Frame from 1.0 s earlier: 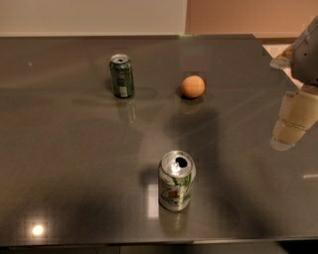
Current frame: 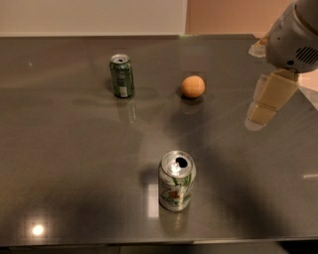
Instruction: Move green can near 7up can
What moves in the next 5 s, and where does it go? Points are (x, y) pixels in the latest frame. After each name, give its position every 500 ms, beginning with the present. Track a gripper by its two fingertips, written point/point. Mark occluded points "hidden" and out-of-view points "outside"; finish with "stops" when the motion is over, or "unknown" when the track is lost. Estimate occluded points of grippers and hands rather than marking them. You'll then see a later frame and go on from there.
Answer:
robot gripper: (252, 128)/(250, 51) (231, 116)/(231, 45) (210, 104)/(211, 39) (189, 95)/(193, 35) (170, 91)/(178, 36) (151, 87)/(162, 36) (137, 85)/(151, 37) (127, 84)/(141, 38) (118, 83)/(134, 39) (114, 82)/(127, 45) (114, 78)/(120, 57)

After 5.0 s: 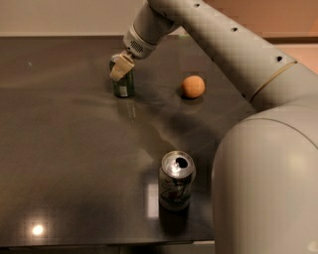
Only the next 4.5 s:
dark green can: (122, 76) (126, 77) (132, 80) (145, 94) (160, 110) (176, 124) (188, 137) (194, 143) (199, 149) (199, 149)
robot gripper: (114, 78)/(120, 57) (119, 79)/(124, 57) (126, 84)/(130, 60) (142, 98)/(144, 69) (160, 116)/(156, 83) (179, 132)/(170, 97) (195, 147)/(179, 113) (201, 153)/(183, 120) (207, 160)/(186, 127) (212, 170)/(183, 116)

